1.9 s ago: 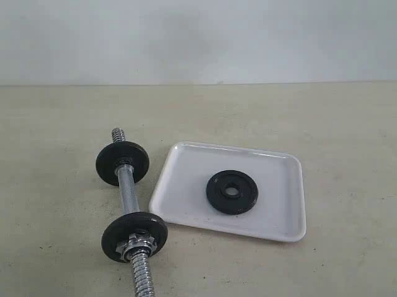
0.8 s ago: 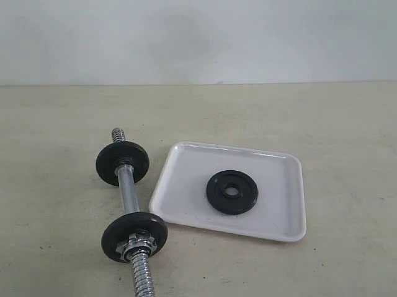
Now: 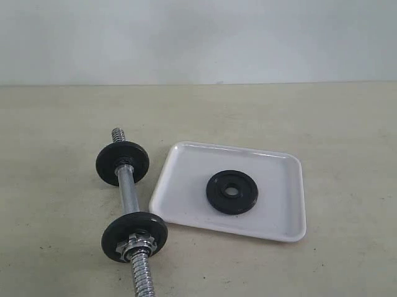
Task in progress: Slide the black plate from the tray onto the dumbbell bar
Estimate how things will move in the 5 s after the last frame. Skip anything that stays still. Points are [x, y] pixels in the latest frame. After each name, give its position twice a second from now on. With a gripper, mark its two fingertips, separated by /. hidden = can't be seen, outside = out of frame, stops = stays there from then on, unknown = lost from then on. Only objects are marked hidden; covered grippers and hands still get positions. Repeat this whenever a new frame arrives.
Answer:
robot's left gripper: outside outside outside outside outside outside outside outside [11, 159]/[13, 159] [73, 168]/[75, 167] [111, 181]/[113, 180]
robot's right gripper: outside outside outside outside outside outside outside outside [335, 119]/[335, 119] stops

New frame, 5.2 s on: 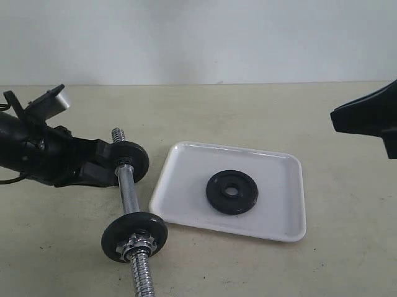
robot's left gripper: [110, 181]/[114, 181] [93, 185]/[130, 173] [112, 204]/[149, 189] [111, 204]/[148, 188] [115, 200]/[152, 186] [114, 196]/[152, 182] [118, 206]/[156, 192] [127, 209]/[154, 198] [136, 208]/[150, 204] [134, 207]/[146, 205] [134, 207]/[146, 205]

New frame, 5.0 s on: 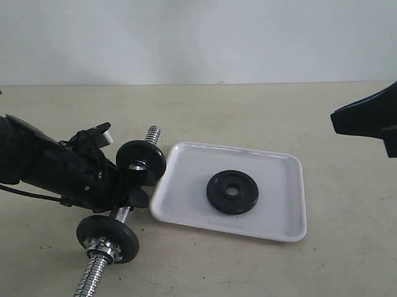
chrome dumbbell with black plates: [125, 199] [125, 199] [124, 199] [123, 199] [120, 197] [117, 194] [111, 193] [102, 192] [92, 191] [86, 193] [86, 193]
robot's left gripper: [134, 207]/[146, 205] [134, 207]/[146, 205] [133, 207]/[146, 205] [133, 207]/[146, 205] [132, 206]/[144, 204] [127, 205]/[140, 204] [119, 198]/[132, 198] [118, 196]/[130, 197] [104, 190]/[117, 192] [95, 193]/[108, 195] [95, 193]/[108, 195]
robot's right gripper: [335, 122]/[335, 122] [335, 122]/[335, 122] [335, 122]/[335, 122] [335, 122]/[335, 122] [335, 122]/[335, 122] [335, 122]/[335, 122] [336, 122]/[336, 122] [336, 122]/[336, 122] [336, 122]/[336, 122] [336, 122]/[336, 122] [340, 112]/[340, 112]

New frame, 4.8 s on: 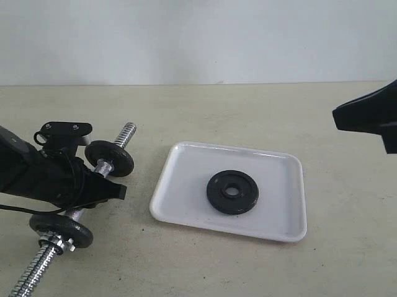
robot's left gripper: [95, 193]/[108, 195] [95, 193]/[108, 195] [94, 193]/[107, 195] [93, 192]/[106, 194] [94, 181]/[107, 184] [94, 185]/[107, 188] [94, 185]/[107, 188] [96, 187]/[109, 190] stops
robot's right gripper: [338, 118]/[338, 118] [343, 107]/[343, 107] [356, 106]/[356, 106] [350, 122]/[350, 122] [288, 151]/[288, 151] [271, 150]/[271, 150] [243, 168]/[243, 168] [244, 172]/[244, 172] [222, 193]/[243, 160] [207, 189]/[240, 150] [209, 200]/[242, 162]

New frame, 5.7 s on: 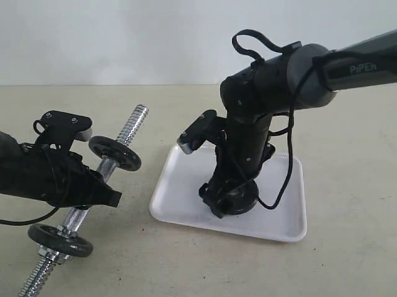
robot's right gripper: [218, 213]/[249, 173] [213, 211]/[245, 172] [211, 214]/[244, 176] [213, 216]/[247, 178] [212, 219]/[247, 183] [216, 218]/[255, 186] [209, 212]/[254, 188] [203, 207]/[251, 189] [206, 201]/[257, 186] [210, 201]/[261, 187] [214, 201]/[265, 186]

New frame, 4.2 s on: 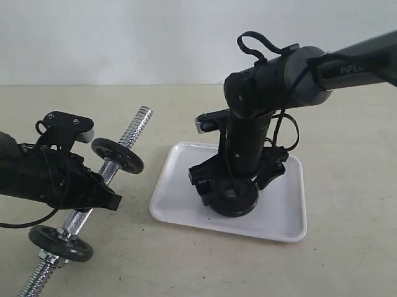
chrome dumbbell with black plates: [90, 199] [90, 199] [90, 199] [90, 199] [90, 199] [90, 199] [90, 199] [90, 199] [88, 186] stops
robot's left gripper: [100, 189]/[113, 194] [100, 189]/[113, 194] [101, 189]/[113, 194] [101, 189]/[113, 194] [101, 189]/[113, 194] [101, 189]/[113, 194] [101, 189]/[113, 194] [101, 189]/[113, 194] [99, 173]/[112, 178] stops
robot's right gripper: [207, 200]/[258, 187] [215, 202]/[266, 187] [212, 199]/[263, 184] [209, 197]/[260, 183] [208, 200]/[260, 187] [211, 205]/[264, 191] [210, 203]/[262, 190] [210, 203]/[262, 189] [214, 202]/[259, 190] stops

